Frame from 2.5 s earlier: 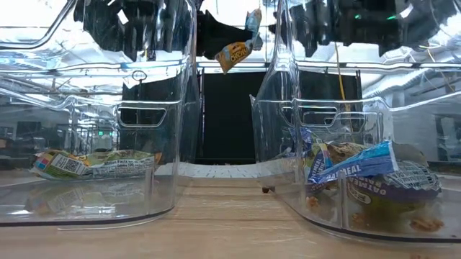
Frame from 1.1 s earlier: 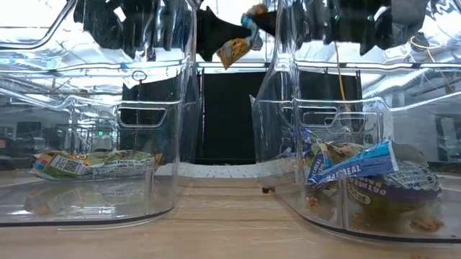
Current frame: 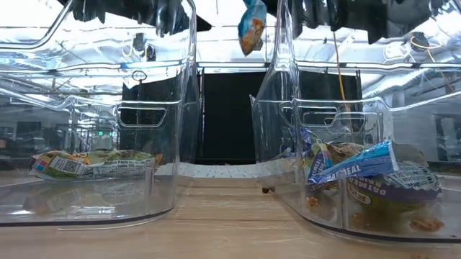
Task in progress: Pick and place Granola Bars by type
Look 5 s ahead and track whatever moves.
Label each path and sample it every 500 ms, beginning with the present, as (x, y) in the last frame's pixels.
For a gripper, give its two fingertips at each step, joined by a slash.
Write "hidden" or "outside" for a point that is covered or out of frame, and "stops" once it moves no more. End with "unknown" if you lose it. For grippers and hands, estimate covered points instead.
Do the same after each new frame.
blue and orange Chewy granola bar: (253, 20) (201, 29) (143, 59) (149, 111) (148, 124) (139, 142) (134, 153) stops
robot's left gripper: (210, 29)/(211, 29) (197, 47)/(199, 47) (198, 49)/(199, 49) (194, 25)/(195, 25) (194, 28)/(195, 28) (193, 29)/(195, 28) (190, 41)/(191, 41) (163, 88)/(165, 87) (152, 102)/(154, 101) (127, 140)/(143, 137) (116, 164)/(138, 163)
robot's right gripper: outside outside (183, 15)/(183, 15) (180, 73)/(179, 75) (182, 72)/(178, 78) (179, 81)/(179, 82) (207, 40)/(204, 47) (279, 28)/(278, 33) (304, 44)/(301, 50) (304, 40)/(301, 46) (304, 38)/(301, 44)

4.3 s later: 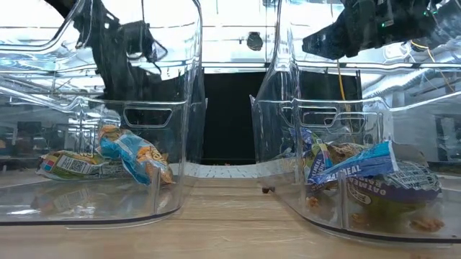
blue and orange Chewy granola bar: (135, 154) (135, 154) (135, 154) (135, 154) (135, 154) (135, 154) (135, 155) (135, 156) (134, 163) (133, 167) (133, 167)
green and orange granola bar: hidden hidden hidden (143, 137) (159, 77) (145, 27) (99, 81) (112, 91) (111, 125) (110, 145) (111, 145)
robot's left gripper: (138, 126)/(145, 124) (116, 155)/(139, 154) (118, 166)/(133, 166) (140, 145)/(140, 145) (169, 84)/(169, 84) (152, 33)/(152, 33) (98, 81)/(98, 81) (112, 89)/(110, 82) (129, 98)/(125, 82) (164, 76)/(164, 66) (141, 123)/(149, 119)

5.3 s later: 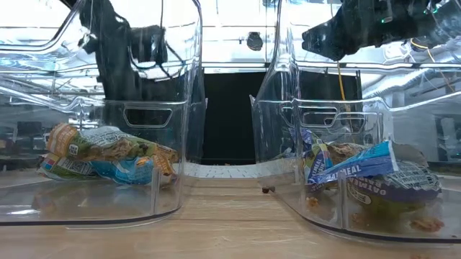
green and orange granola bar: (111, 145) (111, 145) (111, 145) (111, 145) (111, 146) (111, 146) (111, 147) (112, 147) (113, 150) (114, 159) (114, 160)
teal and green granola bar: hidden hidden hidden hidden hidden (139, 81) (120, 52) (98, 55) (81, 87) (76, 131) (76, 140)
robot's left gripper: (136, 146)/(144, 144) (141, 158)/(155, 155) (141, 160)/(157, 157) (147, 163)/(157, 161) (155, 145)/(156, 145) (158, 101)/(158, 100) (140, 71)/(140, 70) (137, 62)/(137, 61) (121, 93)/(121, 89) (140, 81)/(138, 67) (145, 30)/(140, 22)
robot's right gripper: (303, 36)/(301, 44) (303, 35)/(301, 44) (303, 35)/(301, 44) (303, 35)/(301, 44) (303, 35)/(301, 43) (302, 35)/(301, 43) (302, 33)/(301, 42) (302, 33)/(301, 42) (302, 32)/(300, 41) (302, 32)/(301, 41) (325, 19)/(322, 31)

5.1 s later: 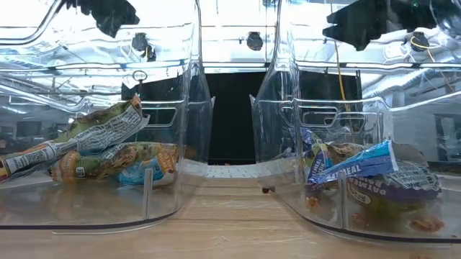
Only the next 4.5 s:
robot's left gripper: (141, 24)/(137, 17) (127, 60)/(123, 56) (116, 81)/(112, 76) (111, 80)/(107, 75) (102, 85)/(97, 80) (100, 88)/(96, 83) (100, 93)/(97, 88) stops
robot's right gripper: (330, 20)/(326, 31) (339, 23)/(334, 35) (343, 38)/(339, 47) (350, 58)/(347, 66) (363, 50)/(351, 60) (366, 43)/(354, 54) (359, 57)/(352, 64) (359, 59)/(352, 67) (359, 55)/(352, 64) (359, 55)/(352, 63)

